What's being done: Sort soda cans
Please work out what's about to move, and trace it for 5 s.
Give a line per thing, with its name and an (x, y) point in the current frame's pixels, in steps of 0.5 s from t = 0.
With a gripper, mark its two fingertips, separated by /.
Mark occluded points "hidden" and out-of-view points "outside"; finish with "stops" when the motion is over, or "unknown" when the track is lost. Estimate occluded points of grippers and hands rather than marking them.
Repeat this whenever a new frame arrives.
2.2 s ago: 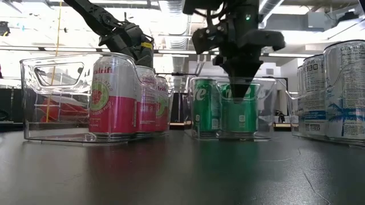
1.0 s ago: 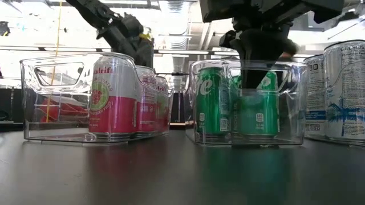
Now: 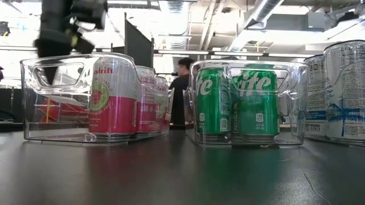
clear bin of green Sprite cans: (246, 103) (246, 103) (247, 103) (262, 103) (272, 103) (278, 103) (288, 103) (303, 103) (312, 103) (313, 103) (315, 103)
clear bin of pink Spindrift cans: (97, 99) (97, 99) (121, 100) (144, 101) (158, 102) (163, 102) (174, 103) (187, 102) (196, 101) (199, 101) (201, 101)
clear bin of white Celsius cans: (336, 99) (336, 99) (336, 99) (336, 99) (336, 99) (337, 99) (341, 99) (348, 99) (353, 99) stops
left gripper: (48, 84)/(52, 84) (41, 121)/(46, 120) (81, 130)/(86, 128) (96, 135)/(100, 133) (109, 136)/(113, 133) (123, 130)/(127, 128) (137, 126)/(141, 124) (143, 126)/(147, 124) (145, 126)/(149, 123) (148, 126)/(152, 123) (151, 125)/(155, 123)

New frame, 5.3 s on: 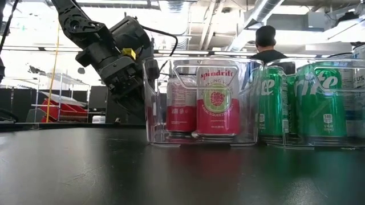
left gripper: (153, 125)/(157, 123) (149, 125)/(153, 123) (146, 118)/(150, 116) (135, 77)/(137, 74) (112, 15)/(112, 12) (107, 19)/(107, 16) (102, 23)/(102, 21) (98, 24)/(98, 21) (96, 22)/(96, 20) (93, 21)/(93, 18) (90, 15)/(90, 13)
right gripper: outside outside outside outside outside outside (299, 0)/(300, 0) (299, 1)/(300, 1) (299, 3)/(301, 2) (300, 5)/(301, 3) (301, 8)/(302, 5)

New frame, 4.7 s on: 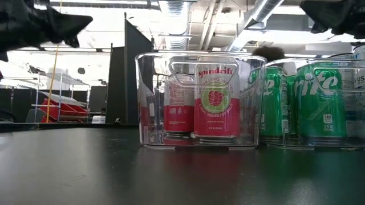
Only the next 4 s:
left gripper: (92, 20)/(92, 18) (89, 12)/(88, 9) (89, 14)/(89, 12) (94, 31)/(94, 28) (95, 43)/(95, 40) (96, 51)/(95, 48) stops
right gripper: (300, 6)/(301, 3) (301, 9)/(302, 6) (302, 13)/(303, 11) (301, 20)/(302, 17) (301, 20)/(302, 17) stops

